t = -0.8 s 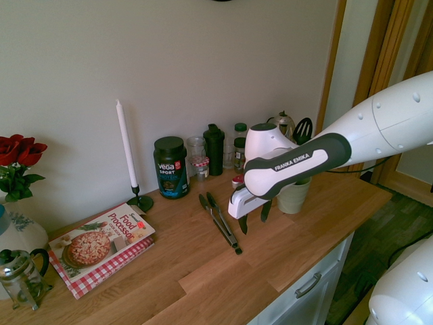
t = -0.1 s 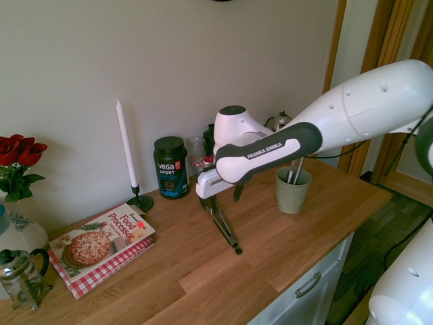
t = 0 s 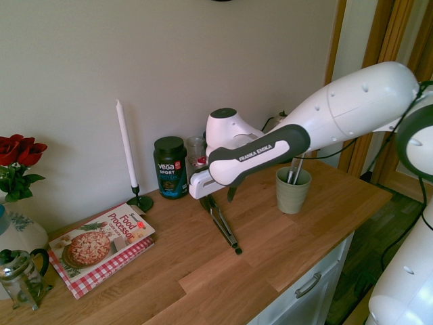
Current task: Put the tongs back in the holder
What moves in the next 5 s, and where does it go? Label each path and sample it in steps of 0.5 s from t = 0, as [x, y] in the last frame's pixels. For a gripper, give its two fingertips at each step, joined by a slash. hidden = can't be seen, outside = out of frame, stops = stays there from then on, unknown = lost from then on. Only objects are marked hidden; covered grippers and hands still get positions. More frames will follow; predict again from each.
black and steel tongs: [220, 221] [220, 221] [220, 221] [219, 223] [217, 225] [213, 211] [227, 170] [255, 143] [279, 144] [279, 152] [279, 159]
robot gripper: [207, 216]/[229, 202] [197, 219]/[218, 205] [195, 221]/[213, 209] [200, 221]/[210, 214] [204, 221]/[209, 218] [201, 206]/[206, 203] [214, 160]/[218, 157] [243, 128]/[248, 125] [270, 127]/[275, 125] [271, 134]/[276, 132] [272, 142]/[277, 139]

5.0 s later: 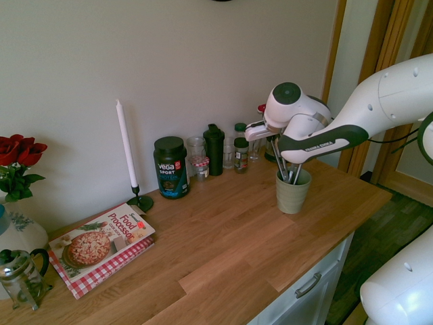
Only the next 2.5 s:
black and steel tongs: [279, 159] [281, 167] stops
robot gripper: [272, 142]/[277, 139] [272, 149]/[278, 146] [272, 150]/[283, 145] [271, 148]/[290, 140] [259, 160]/[282, 151] [248, 173]/[271, 163]

